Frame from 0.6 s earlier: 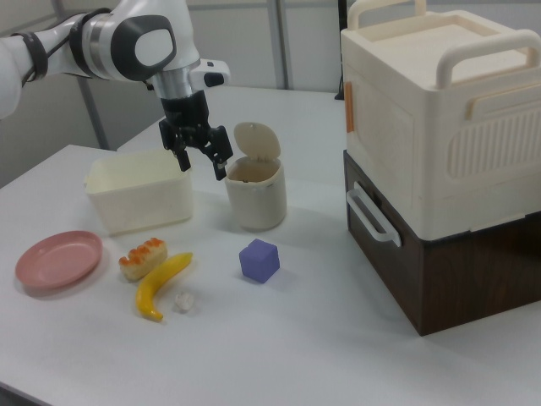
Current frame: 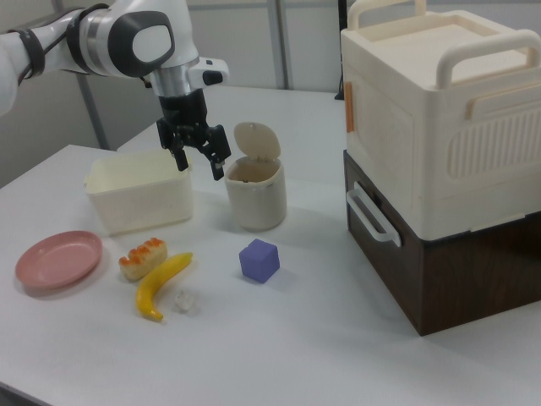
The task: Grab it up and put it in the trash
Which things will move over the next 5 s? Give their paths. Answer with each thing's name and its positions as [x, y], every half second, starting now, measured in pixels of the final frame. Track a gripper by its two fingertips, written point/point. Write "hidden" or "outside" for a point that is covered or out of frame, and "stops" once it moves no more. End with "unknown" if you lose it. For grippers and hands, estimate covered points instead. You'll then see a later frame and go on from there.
crumpled white paper ball: [183, 301] [183, 301] [183, 301] [183, 301] [183, 301] [181, 300] [180, 298] [212, 231] [244, 164] hidden hidden
gripper: [219, 178]/[186, 170] [219, 178]/[186, 170] [207, 204]/[173, 196] [205, 256]/[172, 248] [209, 286]/[175, 280] [195, 305]/[165, 300] [188, 302]/[179, 301] [217, 230]/[208, 229] [258, 150]/[250, 149] [270, 148]/[248, 141] [260, 156]/[233, 144]

